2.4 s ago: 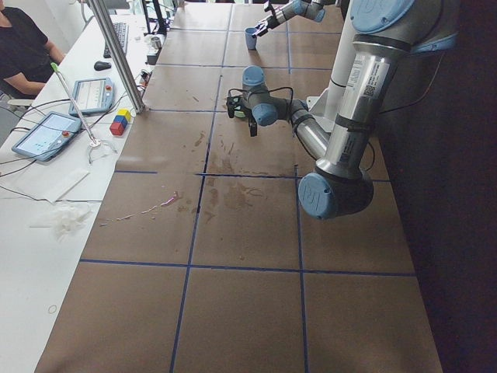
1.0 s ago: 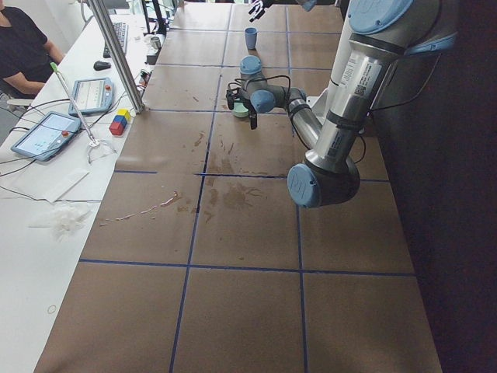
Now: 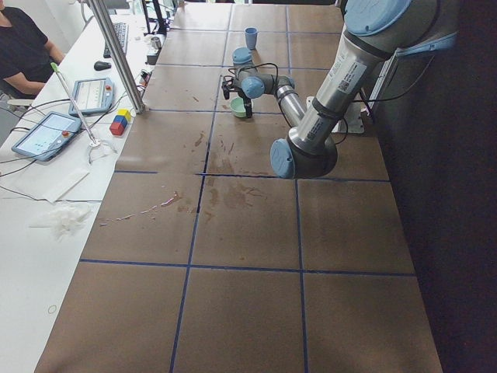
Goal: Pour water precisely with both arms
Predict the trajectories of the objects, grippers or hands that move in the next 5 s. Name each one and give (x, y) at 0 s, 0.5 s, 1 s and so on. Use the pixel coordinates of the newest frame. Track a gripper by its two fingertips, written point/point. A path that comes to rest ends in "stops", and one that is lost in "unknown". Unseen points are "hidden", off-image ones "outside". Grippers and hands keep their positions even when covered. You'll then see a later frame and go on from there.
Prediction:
light green bowl: (241, 108) (241, 108) (241, 108) (241, 108) (241, 108) (241, 108) (240, 108) (240, 107) (239, 106) (238, 113) (238, 121)
robot's left gripper: (250, 118)/(247, 104) (250, 116)/(246, 103) (249, 118)/(244, 106) (248, 120)/(244, 108) (249, 119)/(247, 111) (249, 118)/(247, 112) (249, 117)/(248, 113) (248, 114)/(248, 114) (244, 114)/(244, 114) (244, 120)/(244, 120) (243, 130)/(243, 129)

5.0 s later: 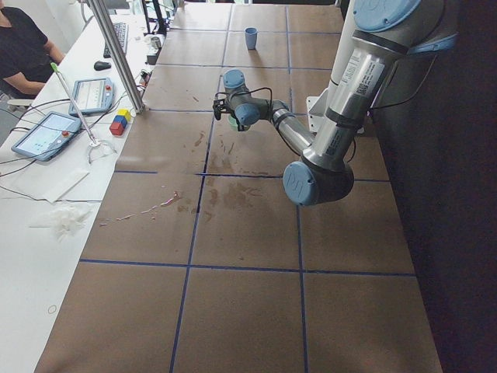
light green bowl: (238, 121) hidden hidden hidden hidden hidden hidden hidden hidden (241, 211) (241, 211)
robot's left gripper: (243, 131)/(243, 130) (241, 143)/(241, 143) (240, 157)/(240, 156) (240, 172)/(240, 172) (238, 188)/(238, 187) (237, 205)/(237, 204) (239, 214)/(239, 213) (241, 218)/(241, 217) (241, 222)/(241, 221) (241, 224)/(242, 222) (240, 229)/(242, 214)

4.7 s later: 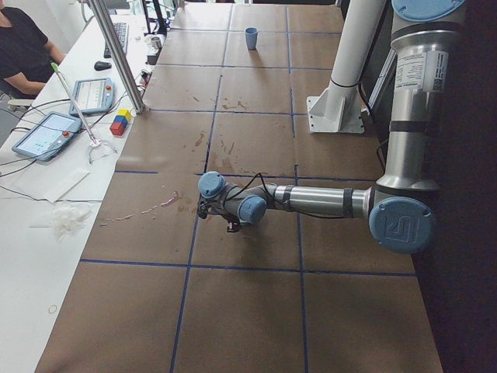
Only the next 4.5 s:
robot's left gripper: (241, 227)/(242, 219) (237, 225)/(240, 210) (220, 219)/(224, 196) (207, 223)/(212, 198) (213, 246)/(219, 218) (227, 265)/(230, 236) (228, 266)/(232, 237) (229, 258)/(234, 230) (229, 248)/(235, 221) (231, 250)/(237, 223)

